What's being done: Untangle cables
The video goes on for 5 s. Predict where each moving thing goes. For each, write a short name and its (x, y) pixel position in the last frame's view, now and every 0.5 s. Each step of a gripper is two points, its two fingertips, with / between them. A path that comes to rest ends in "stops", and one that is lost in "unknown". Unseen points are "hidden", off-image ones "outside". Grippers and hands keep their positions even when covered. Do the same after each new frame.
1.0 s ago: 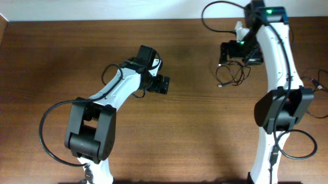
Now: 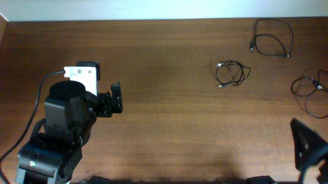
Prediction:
robot's left gripper: (84, 82)/(118, 83) (84, 95)/(118, 96) (84, 95)/(118, 96) (84, 95)/(118, 96) (84, 95)/(118, 96) (84, 95)/(118, 96) (84, 95)/(118, 96) (84, 95)/(118, 96) (84, 95)/(118, 96) (84, 95)/(118, 96) (70, 124)/(105, 122)
robot's right gripper: (291, 118)/outside (296, 132)/outside (291, 139)/outside (252, 123)/(286, 118) (234, 109)/(262, 104) (233, 109)/(261, 106) (238, 107)/(266, 105) (236, 111)/(263, 110) stops

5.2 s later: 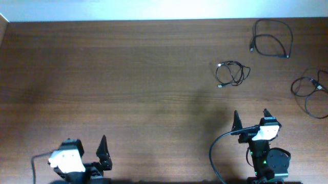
robot's left gripper: (72, 140)/(105, 136) (85, 113)/(114, 113) (96, 111)/(123, 114) (99, 111)/(126, 115) stops

